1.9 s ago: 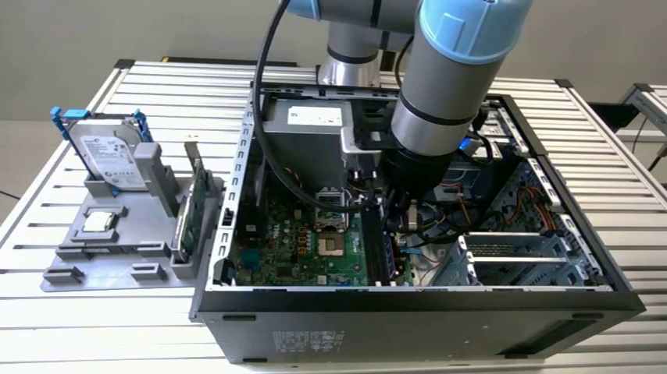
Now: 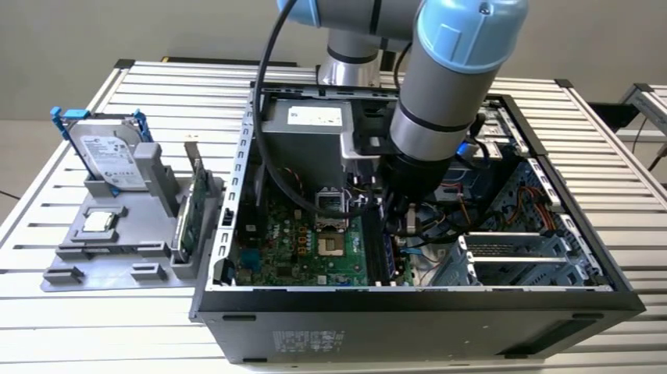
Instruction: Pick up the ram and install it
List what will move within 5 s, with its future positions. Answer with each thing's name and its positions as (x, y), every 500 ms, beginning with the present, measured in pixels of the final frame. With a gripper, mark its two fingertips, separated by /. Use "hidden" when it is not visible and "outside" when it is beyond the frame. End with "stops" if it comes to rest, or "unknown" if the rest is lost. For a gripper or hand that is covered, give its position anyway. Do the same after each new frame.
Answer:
gripper: (388, 230)/(388, 230) (388, 231)/(388, 231) (388, 232)/(388, 232) (388, 233)/(388, 233) (387, 233)/(387, 233) (387, 233)/(387, 233) (387, 233)/(387, 233) (388, 230)/(388, 230) (390, 226)/(390, 226) (391, 221)/(391, 221) (393, 217)/(393, 217)

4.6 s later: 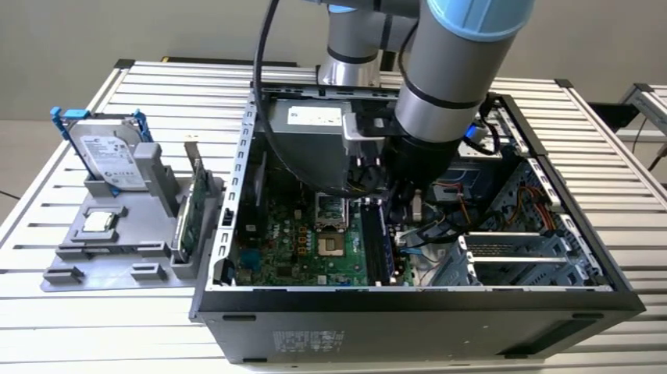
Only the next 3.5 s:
gripper: (392, 220)/(392, 220) (393, 216)/(393, 216) (395, 211)/(395, 211) (397, 205)/(397, 205) (399, 199)/(399, 199) (401, 194)/(401, 194) (402, 190)/(402, 190) (403, 189)/(403, 189)

